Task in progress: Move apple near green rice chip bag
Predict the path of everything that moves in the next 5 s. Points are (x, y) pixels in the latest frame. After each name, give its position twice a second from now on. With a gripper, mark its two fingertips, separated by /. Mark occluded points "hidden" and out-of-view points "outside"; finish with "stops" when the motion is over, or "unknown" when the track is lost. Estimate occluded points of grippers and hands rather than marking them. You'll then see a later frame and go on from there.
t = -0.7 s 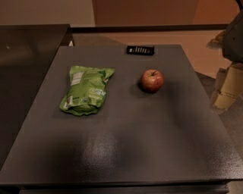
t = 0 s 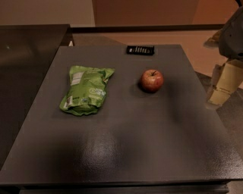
red apple: (152, 81) (152, 81) (152, 81) (152, 81) (152, 81) (152, 81) (152, 81) (152, 81) (152, 80) (148, 77) (136, 69)
robot gripper: (211, 106)/(205, 45) (198, 101)/(196, 46) (187, 98)/(186, 47) (176, 96)/(176, 49) (165, 94)/(166, 51) (161, 94)/(161, 53) (157, 95)/(158, 56) (155, 96)/(155, 60) (152, 93)/(152, 67) (147, 87)/(146, 68) (136, 80)/(135, 60)

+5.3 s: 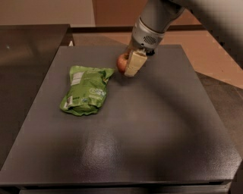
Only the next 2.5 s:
red apple: (128, 64) (125, 69) (123, 81) (123, 82) stops
robot gripper: (128, 75)/(127, 55) (125, 80)/(123, 60) (124, 91)/(122, 72) (123, 92)/(122, 73) stops

